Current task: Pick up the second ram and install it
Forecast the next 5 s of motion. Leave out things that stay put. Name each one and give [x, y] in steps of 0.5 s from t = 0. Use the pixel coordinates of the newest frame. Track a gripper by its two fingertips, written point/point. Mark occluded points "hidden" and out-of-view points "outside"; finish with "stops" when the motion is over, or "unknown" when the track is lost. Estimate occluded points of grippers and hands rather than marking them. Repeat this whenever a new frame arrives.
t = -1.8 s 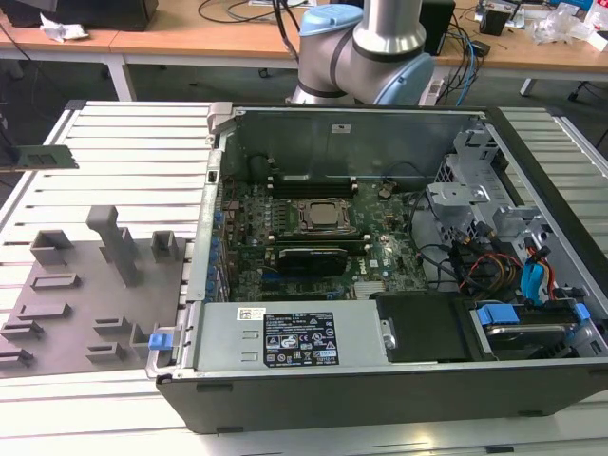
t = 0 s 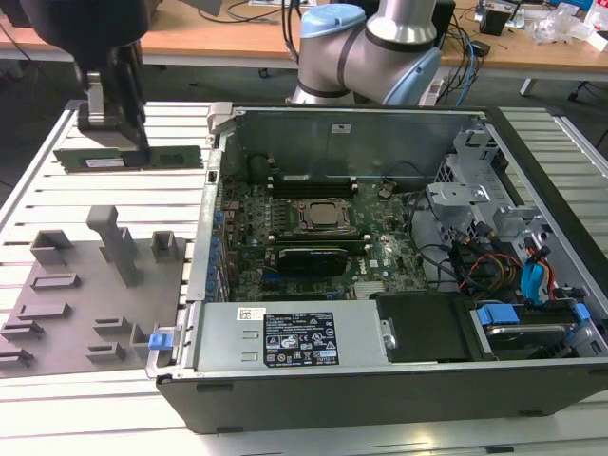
green RAM stick: [129, 159] [155, 159] [180, 159] [208, 158] [245, 158] [282, 157] [312, 155] [342, 154] [372, 152] [391, 152] [392, 157]
black robot gripper: [135, 165]/[137, 160] [161, 165]/[162, 159] [186, 165]/[188, 159] [215, 164]/[216, 159] [253, 164]/[254, 158] [292, 163]/[292, 158] [322, 162]/[321, 156] [352, 160]/[351, 155] [382, 159]/[381, 154] [399, 158]/[398, 154] [400, 162]/[399, 158]

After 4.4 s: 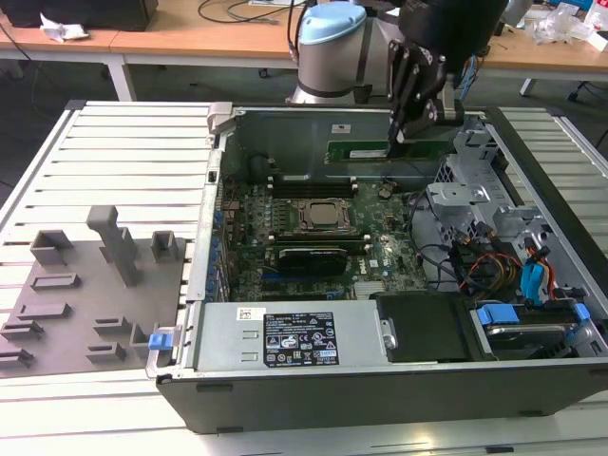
green RAM stick: [389, 151] [393, 156] [388, 161] [384, 163] [381, 164] [378, 165] [376, 169] [374, 172] [372, 176] [370, 181] [369, 186]
black robot gripper: [397, 158]/[396, 153] [401, 162]/[400, 157] [395, 166]/[395, 162] [392, 168]/[391, 163] [389, 169]/[388, 164] [386, 170]/[385, 165] [384, 173]/[383, 168] [382, 176]/[381, 172] [380, 180]/[379, 175] [378, 185]/[377, 180] [376, 191]/[375, 186]

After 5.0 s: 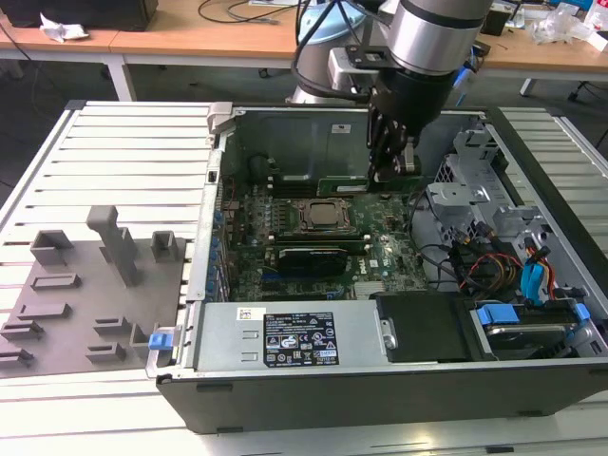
green RAM stick: [369, 186] [367, 190] [366, 194] [364, 198] [363, 201] [362, 203] [361, 206] [360, 208] [360, 210] [357, 213] [353, 215]
black robot gripper: [376, 191]/[375, 186] [374, 195]/[373, 190] [372, 198]/[371, 194] [371, 202]/[370, 197] [370, 205]/[369, 200] [369, 207]/[368, 202] [368, 209]/[367, 205] [368, 212]/[367, 207] [367, 214]/[366, 209] [365, 216]/[364, 212] [359, 219]/[358, 214]

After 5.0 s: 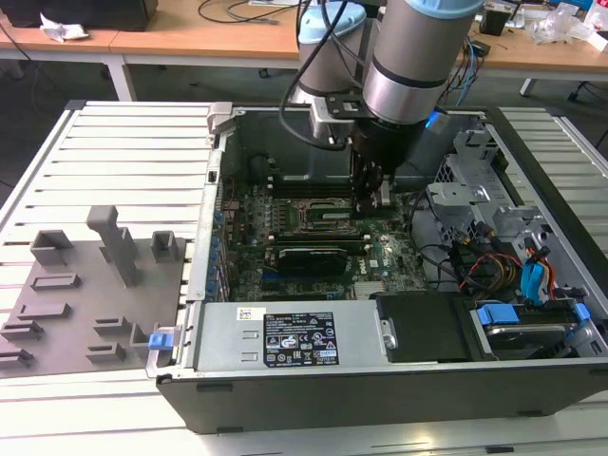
green RAM stick: [353, 215] [348, 217] [345, 219] [345, 222] [340, 224] [335, 226] [330, 229] [327, 230] [325, 231] stops
black robot gripper: [359, 219]/[358, 214] [354, 221]/[353, 216] [352, 223]/[351, 218] [351, 226]/[351, 221] [346, 228]/[346, 223] [341, 230]/[340, 226] [335, 231]/[335, 228] [333, 232]/[333, 229] [330, 233]/[330, 229] stops

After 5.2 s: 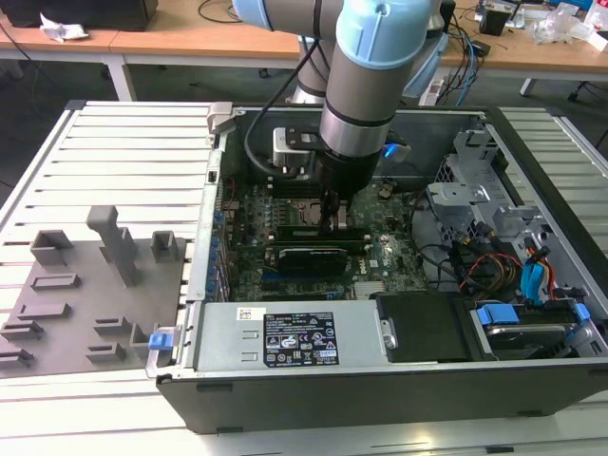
black robot gripper: [325, 235]/[325, 231] [325, 235]/[325, 230] [325, 235]/[325, 229] [326, 235]/[326, 228] [326, 235]/[326, 227] [327, 227]/[327, 218] [329, 214]/[329, 205] [330, 207]/[330, 198] [330, 205]/[330, 198] [330, 205]/[330, 200] [337, 206]/[337, 202]

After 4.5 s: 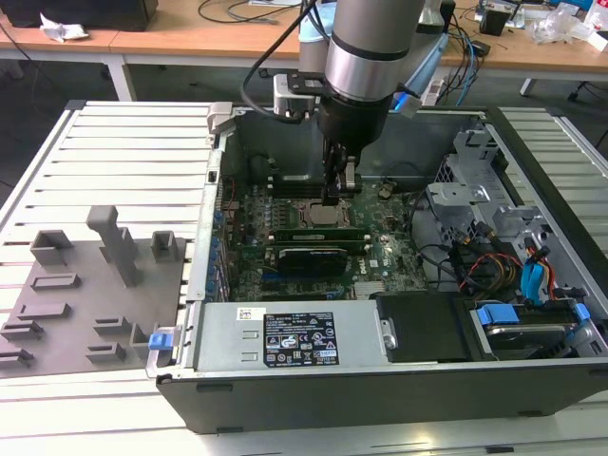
black robot gripper: [330, 205]/[330, 200] [337, 206]/[337, 202] [345, 207]/[345, 204] [352, 210]/[352, 207] [358, 213]/[358, 210] [361, 218]/[361, 214] [360, 222]/[360, 218] [359, 225]/[359, 221] [358, 228]/[358, 224] [358, 231]/[358, 227] [357, 233]/[357, 229]

